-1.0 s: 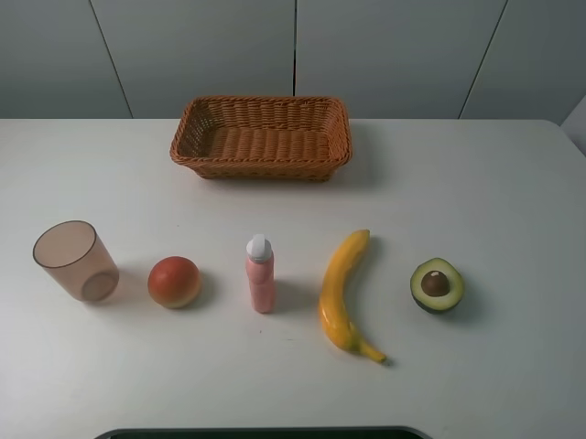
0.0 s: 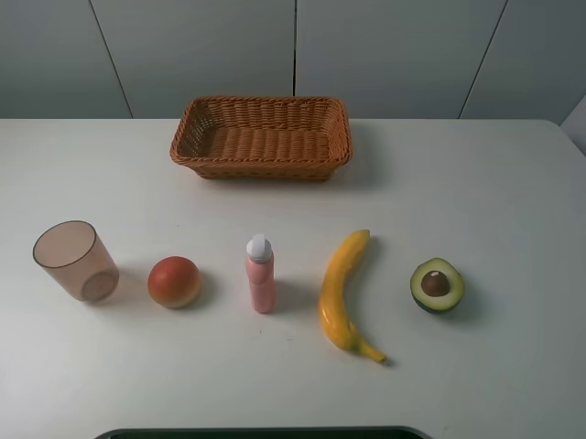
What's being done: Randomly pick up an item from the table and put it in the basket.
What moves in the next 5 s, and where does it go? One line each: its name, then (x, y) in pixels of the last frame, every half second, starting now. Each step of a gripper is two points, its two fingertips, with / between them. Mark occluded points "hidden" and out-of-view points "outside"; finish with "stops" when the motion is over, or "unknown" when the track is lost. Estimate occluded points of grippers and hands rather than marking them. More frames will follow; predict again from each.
halved avocado: (437, 285) (437, 285) (437, 285) (437, 285) (437, 285) (437, 285) (436, 286) (435, 286) (435, 276) (436, 235) (384, 128)
black robot gripper: outside outside outside outside outside (419, 230)/(501, 236) (415, 252)/(486, 257) (411, 274)/(471, 278) (407, 281)/(460, 283) (407, 240)/(460, 240) (357, 132)/(408, 130)

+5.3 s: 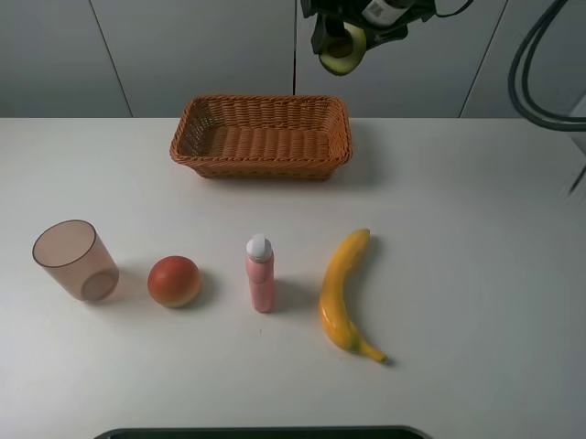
halved avocado: (342, 48) (320, 88) (298, 127) (305, 134) stops
black robot gripper: (316, 52)/(366, 49) (298, 89)/(348, 86) (280, 127)/(331, 122) (294, 91)/(350, 78) (317, 37)/(381, 13) outside outside outside outside outside outside

